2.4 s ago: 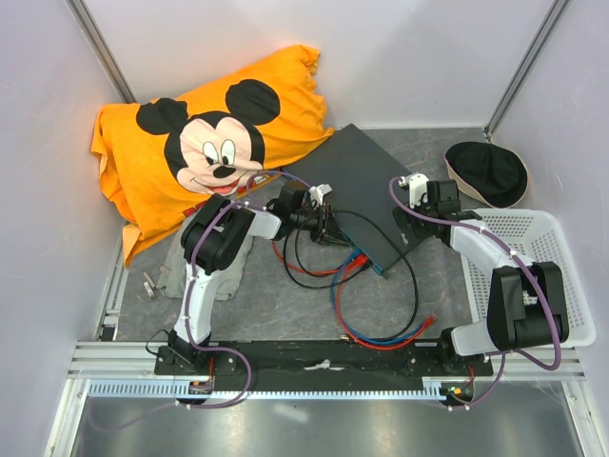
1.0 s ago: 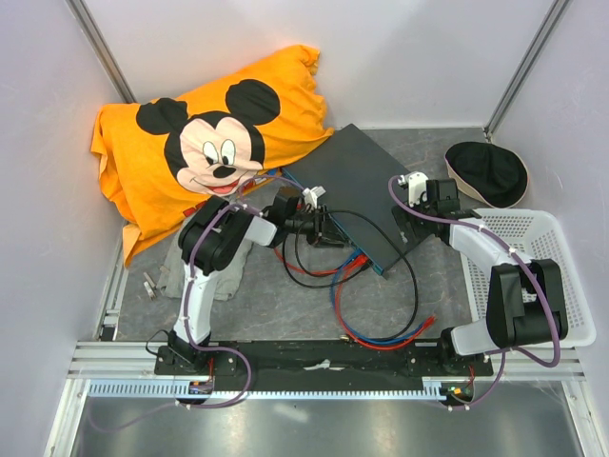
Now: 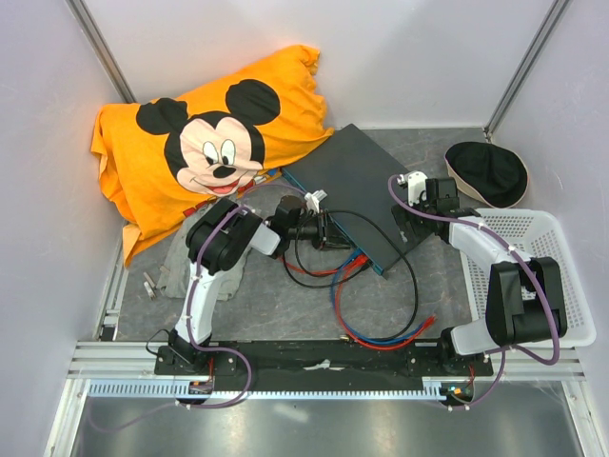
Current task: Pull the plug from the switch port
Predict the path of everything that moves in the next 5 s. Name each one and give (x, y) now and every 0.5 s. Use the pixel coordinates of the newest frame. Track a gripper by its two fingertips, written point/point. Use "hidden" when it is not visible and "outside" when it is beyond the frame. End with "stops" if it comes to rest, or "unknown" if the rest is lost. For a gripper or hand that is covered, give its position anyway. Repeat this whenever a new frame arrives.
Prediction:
robot's left gripper: (350, 245)/(351, 244) (338, 249)/(338, 249) (334, 249)/(337, 246) (344, 247)/(348, 243) (348, 244)/(350, 242) (346, 244)/(347, 243) (318, 249)/(318, 249) (326, 244)/(330, 242) (343, 247)/(347, 244) (345, 250)/(346, 249) (337, 257)/(337, 256)

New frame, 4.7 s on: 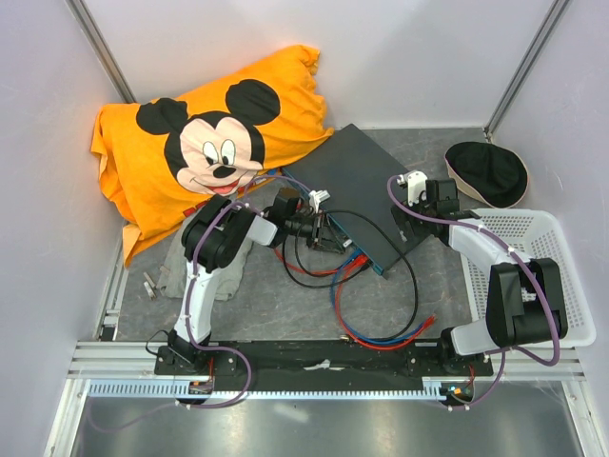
small silver transceiver plug: (346, 244) (330, 249) hidden hidden hidden (160, 284) hidden hidden hidden hidden hidden
robot's left gripper: (343, 251)/(344, 250) (326, 257)/(326, 257) (220, 218)/(221, 218) (149, 272)/(151, 272) (146, 290)/(163, 286) (175, 213)/(197, 212) (289, 208)/(303, 218) (354, 248)/(361, 268) (350, 251)/(357, 267) (337, 232)/(345, 245) (335, 219)/(343, 231)
robot's right gripper: (400, 231)/(424, 220) (400, 231)/(424, 219) (399, 230)/(423, 219) (396, 224)/(420, 213) (395, 223)/(419, 213) (396, 223)/(421, 213) (402, 231)/(427, 220) (406, 233)/(431, 223) (405, 233)/(425, 226) (384, 223)/(399, 226) (369, 264)/(378, 266)

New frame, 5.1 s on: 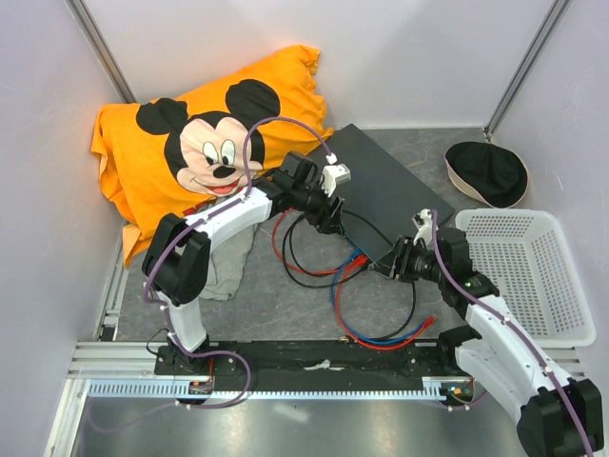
robot's left gripper: (335, 220)/(344, 232) (342, 245)/(351, 250) (341, 243)/(350, 247) (336, 247)/(342, 248) (343, 253)/(345, 253) (347, 263)/(348, 263) stops
robot's right gripper: (369, 266)/(378, 267) (377, 218)/(390, 219) (372, 234)/(383, 231) (371, 237)/(384, 232) (366, 241)/(379, 234) (364, 244)/(377, 235) (362, 248)/(375, 236) (363, 249)/(375, 235) (358, 249)/(370, 235) (357, 248)/(368, 233) (359, 239)/(362, 234)

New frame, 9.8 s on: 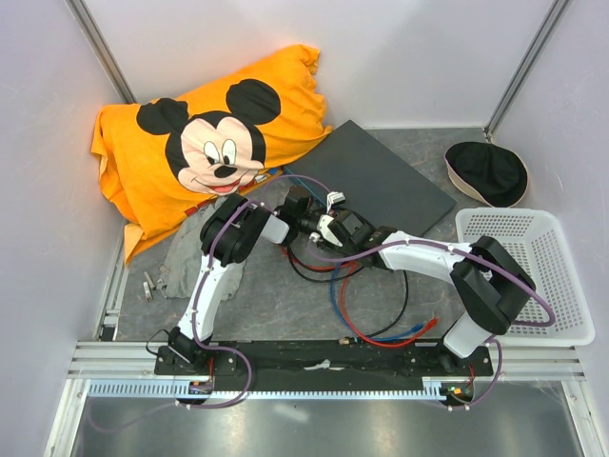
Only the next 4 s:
blue ethernet cable: (360, 306) (360, 306) (360, 306) (360, 306) (360, 306) (360, 306) (361, 306) (353, 306) (345, 306)
robot's left gripper: (350, 254)/(350, 254) (350, 254)/(350, 254) (350, 254)/(350, 254) (350, 254)/(350, 254) (350, 254)/(350, 254) (351, 254)/(351, 254) (351, 254)/(351, 254) (341, 257)/(341, 257) (333, 263)/(333, 263)
robot's right gripper: (366, 247)/(371, 235) (362, 240)/(368, 228) (362, 240)/(368, 228) (361, 244)/(369, 229) (364, 242)/(371, 229) (365, 242)/(371, 230) (364, 243)/(370, 230) (354, 246)/(360, 233) (351, 237)/(359, 224)

